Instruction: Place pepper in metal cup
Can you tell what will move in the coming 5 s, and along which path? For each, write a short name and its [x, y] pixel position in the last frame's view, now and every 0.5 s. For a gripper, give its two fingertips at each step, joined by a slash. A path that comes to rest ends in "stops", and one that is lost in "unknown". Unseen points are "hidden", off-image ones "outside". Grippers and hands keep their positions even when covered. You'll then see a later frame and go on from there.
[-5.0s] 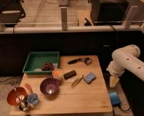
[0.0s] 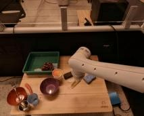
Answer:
robot's right gripper: [76, 80]/[75, 78] [74, 80]/[71, 75] [71, 78]/[70, 75] [69, 75]/[69, 74] [68, 73]/[67, 72] [68, 72]/[67, 70] [67, 71]/[66, 69] [65, 70]/[64, 69] [63, 70]/[62, 69] [59, 71]/[52, 63] [51, 69]/[38, 60]

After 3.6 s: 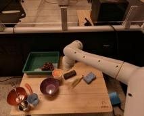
robot's right gripper: [64, 70]/[64, 69] [63, 71]/[62, 68] [57, 70]/[49, 62] [49, 69]/[36, 60] [46, 70]/[32, 64] [40, 73]/[24, 69] [40, 74]/[25, 69] [36, 75]/[21, 70] [33, 75]/[17, 71] [30, 78]/[14, 73] [28, 81]/[12, 77]

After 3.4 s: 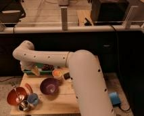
robot's right gripper: [36, 75]/[21, 70] [34, 75]/[18, 70] [31, 78]/[15, 73] [28, 81]/[12, 77] [31, 82]/[15, 77] [32, 85]/[18, 79] [31, 87]/[17, 82] [31, 88]/[17, 84] [31, 90]/[17, 86] [32, 91]/[19, 87] [32, 91]/[20, 87]

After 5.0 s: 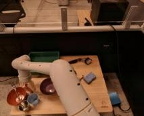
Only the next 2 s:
red chili pepper: [29, 88] [29, 89] [30, 89] [32, 89] [35, 88]
robot's right gripper: [32, 91]/[20, 87] [32, 92]/[21, 88] [32, 92]/[24, 89] [34, 91]/[26, 88] [36, 91]/[31, 88]

